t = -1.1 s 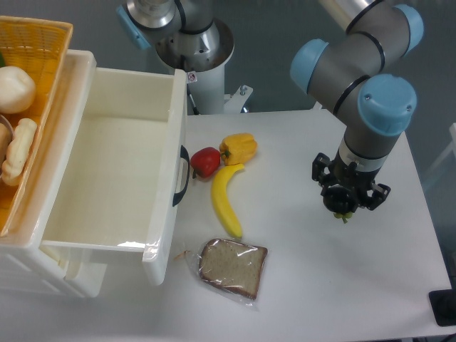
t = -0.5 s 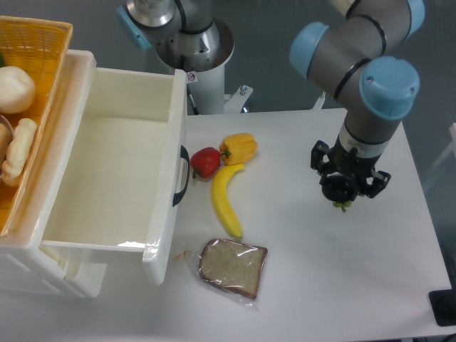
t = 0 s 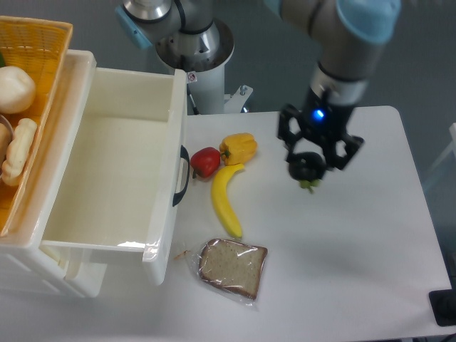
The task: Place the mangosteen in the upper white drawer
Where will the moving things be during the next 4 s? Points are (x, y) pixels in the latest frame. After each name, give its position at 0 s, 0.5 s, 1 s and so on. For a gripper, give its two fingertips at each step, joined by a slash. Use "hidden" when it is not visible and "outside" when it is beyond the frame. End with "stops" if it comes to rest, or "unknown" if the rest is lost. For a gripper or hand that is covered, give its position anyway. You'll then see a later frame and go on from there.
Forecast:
dark purple mangosteen: (307, 170) (242, 170) (176, 170) (111, 170) (118, 187) (129, 198) (145, 205) stops
gripper: (307, 170)/(307, 170) (215, 138)/(215, 138) (147, 145)/(147, 145) (112, 168)/(110, 164) (114, 185)/(101, 158) (122, 193)/(103, 155) (183, 188)/(150, 154) (306, 187)/(264, 163) (337, 188)/(301, 166)

